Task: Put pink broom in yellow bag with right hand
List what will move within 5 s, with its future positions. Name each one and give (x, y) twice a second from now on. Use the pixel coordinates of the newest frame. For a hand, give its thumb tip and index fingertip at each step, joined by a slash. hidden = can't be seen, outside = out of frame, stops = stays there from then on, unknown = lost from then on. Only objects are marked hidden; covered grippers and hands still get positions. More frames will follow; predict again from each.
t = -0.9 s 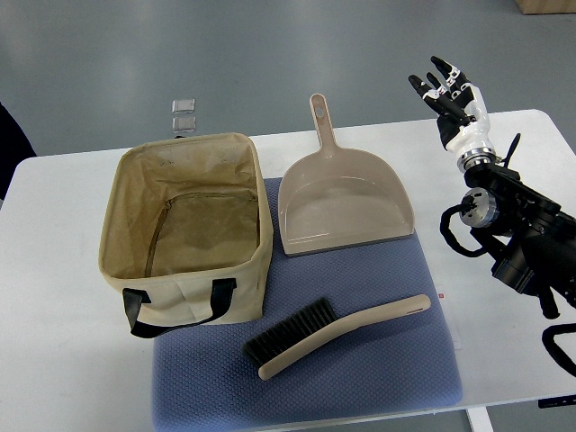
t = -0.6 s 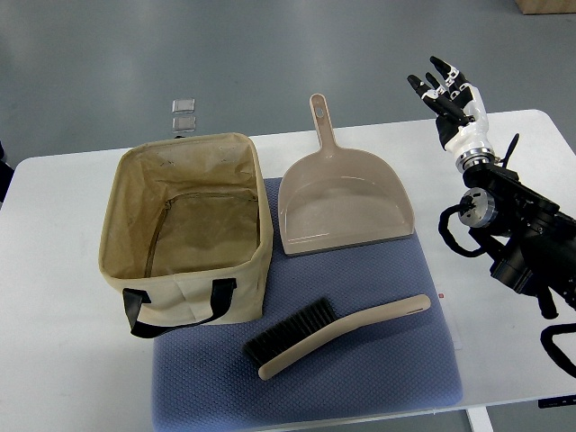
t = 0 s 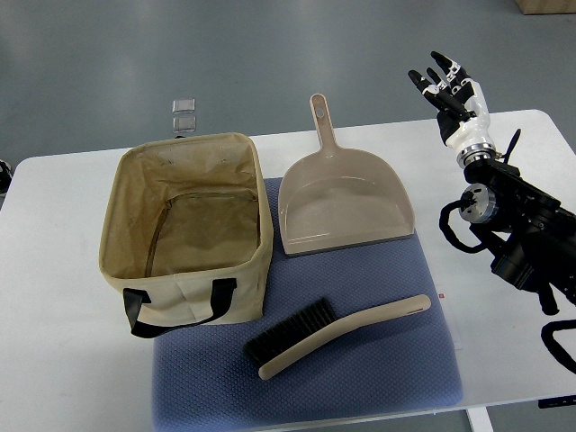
white and black robot hand: (410, 73)/(433, 53) (430, 68)/(454, 49) (395, 95)/(407, 59) (391, 189)/(374, 158) (390, 266)/(352, 244) (390, 299)/(349, 282) (399, 319)/(356, 304) (400, 324)/(359, 310) (400, 321)/(362, 305) (398, 315)/(365, 301) (391, 308)/(366, 300)

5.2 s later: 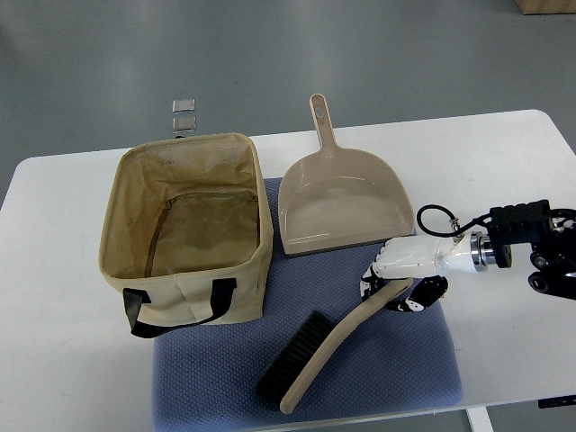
pink hand broom with black bristles: (328, 342) (337, 334) (350, 314) (367, 235) (384, 180) (384, 85) (288, 86) (223, 144) (201, 202) (204, 212) (203, 212)
white and black robot hand: (387, 306)/(366, 300) (392, 290)/(372, 286) (400, 266)/(381, 263) (422, 193)/(402, 186) (446, 141)/(426, 132) (459, 41)/(437, 30) (358, 38)/(336, 28) (279, 98)/(258, 88) (250, 148)/(227, 135) (280, 132)/(255, 99) (351, 80)/(356, 37)

